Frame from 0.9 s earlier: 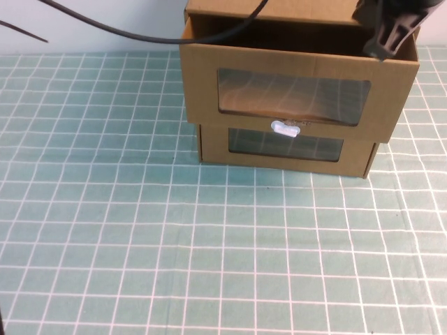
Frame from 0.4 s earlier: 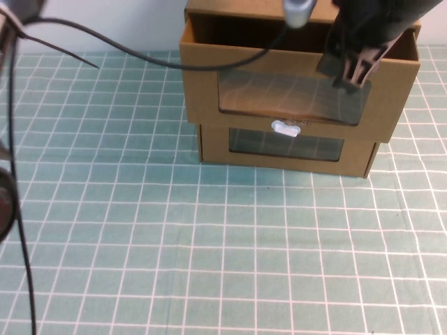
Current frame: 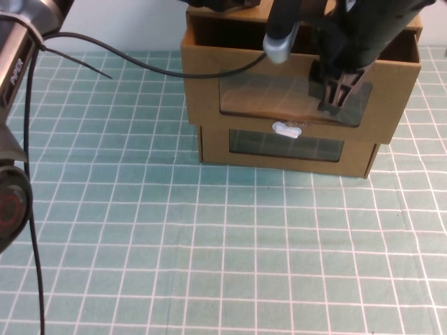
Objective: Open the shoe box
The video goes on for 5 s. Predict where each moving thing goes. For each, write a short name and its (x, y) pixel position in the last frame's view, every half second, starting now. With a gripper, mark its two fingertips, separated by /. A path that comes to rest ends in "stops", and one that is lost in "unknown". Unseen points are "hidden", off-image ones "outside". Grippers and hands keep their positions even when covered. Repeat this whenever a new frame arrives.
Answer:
brown cardboard shoe box: (298, 86) (293, 89) (281, 97) (277, 106) (273, 114) (274, 119) stops
robot's left gripper: outside outside outside outside outside outside outside outside outside (19, 292)/(19, 293) outside
robot's right gripper: (326, 95)/(333, 73) (310, 98)/(310, 96) (288, 147)/(288, 145) (279, 154)/(279, 152) (274, 179)/(275, 177) (271, 191)/(276, 148) outside outside outside outside outside

